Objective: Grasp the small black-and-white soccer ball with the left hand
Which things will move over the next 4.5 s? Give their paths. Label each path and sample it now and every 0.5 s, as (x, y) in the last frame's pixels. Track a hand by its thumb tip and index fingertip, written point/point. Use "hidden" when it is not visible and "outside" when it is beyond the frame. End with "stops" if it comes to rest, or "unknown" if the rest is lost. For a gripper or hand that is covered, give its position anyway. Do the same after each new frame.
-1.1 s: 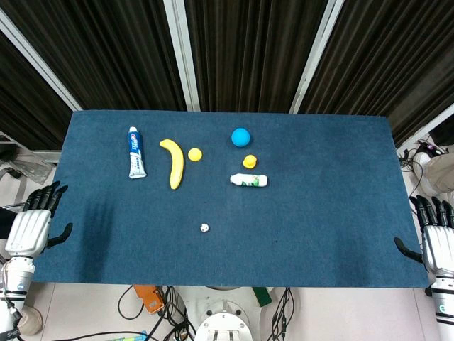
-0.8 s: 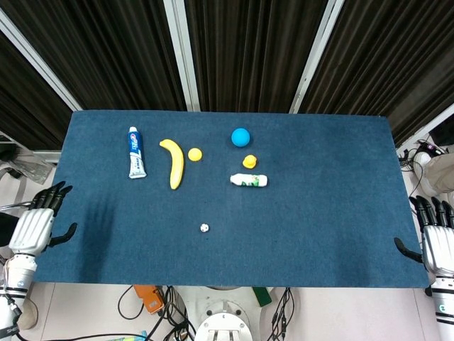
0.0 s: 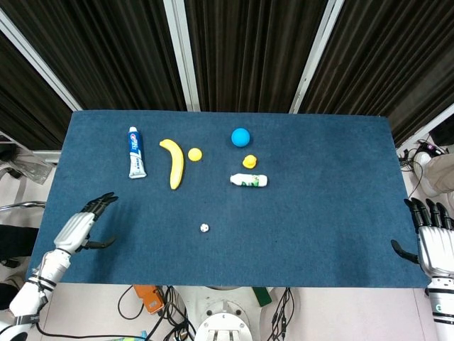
left robot hand: (116, 238)/(118, 198) (141, 237)/(148, 208) (163, 235)/(170, 211) (182, 238)/(187, 217) (197, 238)/(200, 218) (203, 237)/(206, 221) (207, 236)/(209, 223) (206, 232)/(207, 222) (205, 233)/(206, 224) (203, 229)/(206, 220)

